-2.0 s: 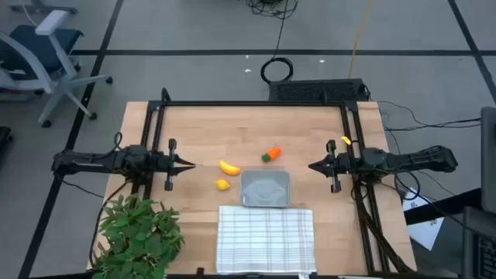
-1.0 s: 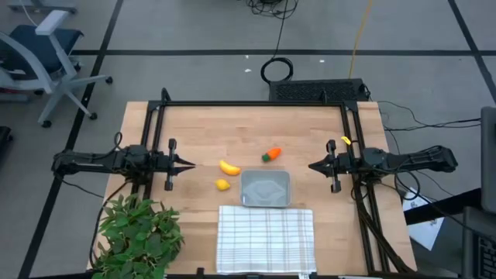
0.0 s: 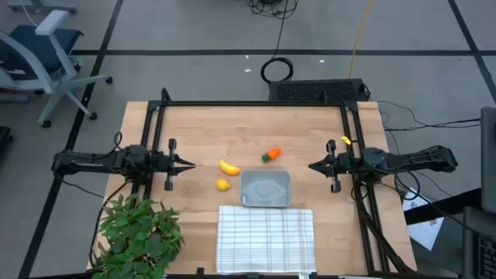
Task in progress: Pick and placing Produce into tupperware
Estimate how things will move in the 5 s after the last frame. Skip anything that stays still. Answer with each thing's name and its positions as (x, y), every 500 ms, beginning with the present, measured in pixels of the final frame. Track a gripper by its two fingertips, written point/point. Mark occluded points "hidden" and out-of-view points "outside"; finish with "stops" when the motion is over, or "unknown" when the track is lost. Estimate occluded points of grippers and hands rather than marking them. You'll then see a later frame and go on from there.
robot's left gripper: (196, 166)/(196, 167) (196, 166)/(196, 167) (196, 166)/(196, 167) (196, 166)/(196, 167) (196, 165)/(196, 167) (195, 163)/(195, 165) (197, 154)/(197, 155) (203, 150)/(203, 151) (215, 150)/(215, 150) (223, 151)/(223, 151) (227, 147)/(227, 147)

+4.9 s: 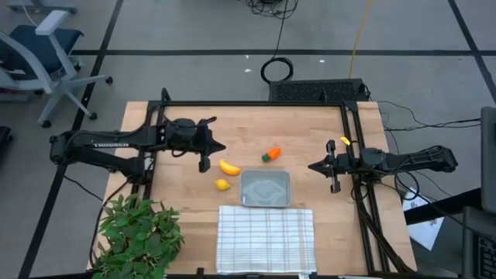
robot's left gripper: (226, 147)/(226, 148) (228, 145)/(228, 145) (232, 148)/(232, 148) (231, 151)/(231, 152) (230, 159)/(230, 159) (225, 160)/(225, 161) (229, 159)/(229, 161) (230, 155)/(228, 166) (233, 153)/(232, 166) (234, 157)/(233, 170) (233, 162)/(231, 175)

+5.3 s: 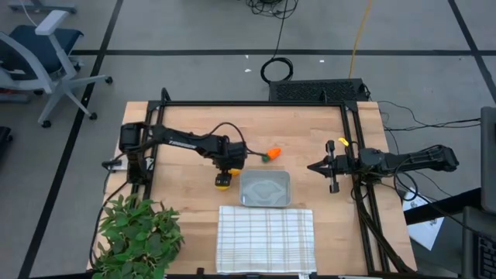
yellow toy banana: (229, 168) (229, 168) hidden hidden hidden hidden hidden (253, 155) (261, 162) (268, 168) (269, 181)
robot's left gripper: (231, 165)/(229, 177) (231, 165)/(229, 178) (230, 167)/(229, 173) (231, 161)/(229, 168) (234, 151)/(233, 158) (242, 144)/(241, 152) (246, 146)/(244, 154) (256, 156)/(255, 164) (264, 156)/(263, 164) (273, 162)/(272, 170) (271, 183)/(270, 191)

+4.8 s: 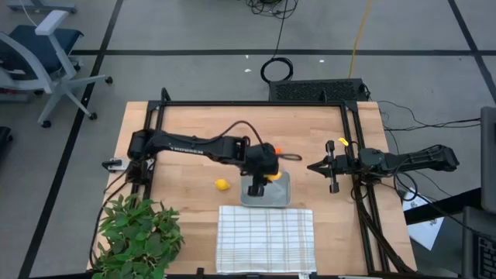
yellow toy banana: (270, 175) (268, 188) (265, 190) hidden hidden hidden hidden hidden hidden hidden hidden
robot's left gripper: (273, 175)/(272, 183) (271, 188)/(269, 195) (268, 185)/(268, 193) (266, 188)/(267, 196) stops

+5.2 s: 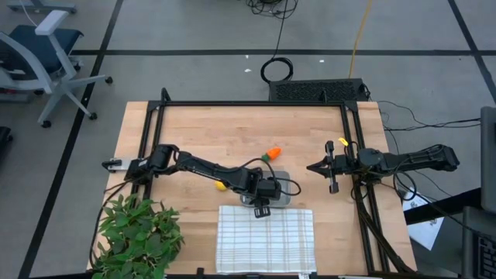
robot's left gripper: (266, 191)/(267, 198) (266, 191)/(267, 198) (265, 191)/(267, 202) (267, 187)/(268, 198) (263, 186)/(263, 187) (257, 174)/(257, 174) (241, 165)/(241, 165) (221, 160)/(221, 160) (215, 164)/(215, 164) (215, 164)/(215, 165) (214, 154)/(214, 155)
robot's right gripper: (307, 167)/(307, 167) (307, 167)/(307, 167) (307, 167)/(307, 167) (307, 167)/(307, 167) (307, 167)/(307, 167) (308, 166)/(308, 166) (309, 170)/(309, 170) (309, 170)/(309, 170) (309, 170)/(309, 170) (305, 159)/(305, 159) (295, 144)/(295, 144)

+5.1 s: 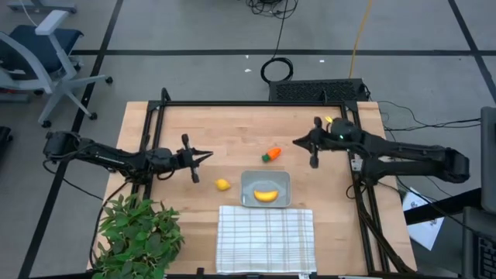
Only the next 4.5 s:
robot's right gripper: (293, 141)/(293, 141) (284, 127)/(284, 127) (277, 130)/(277, 130) (272, 129)/(272, 129) (273, 138)/(273, 137) (271, 142)/(268, 132) (272, 151)/(268, 140) (276, 155)/(271, 144) (276, 157)/(271, 147) (275, 160)/(270, 150)

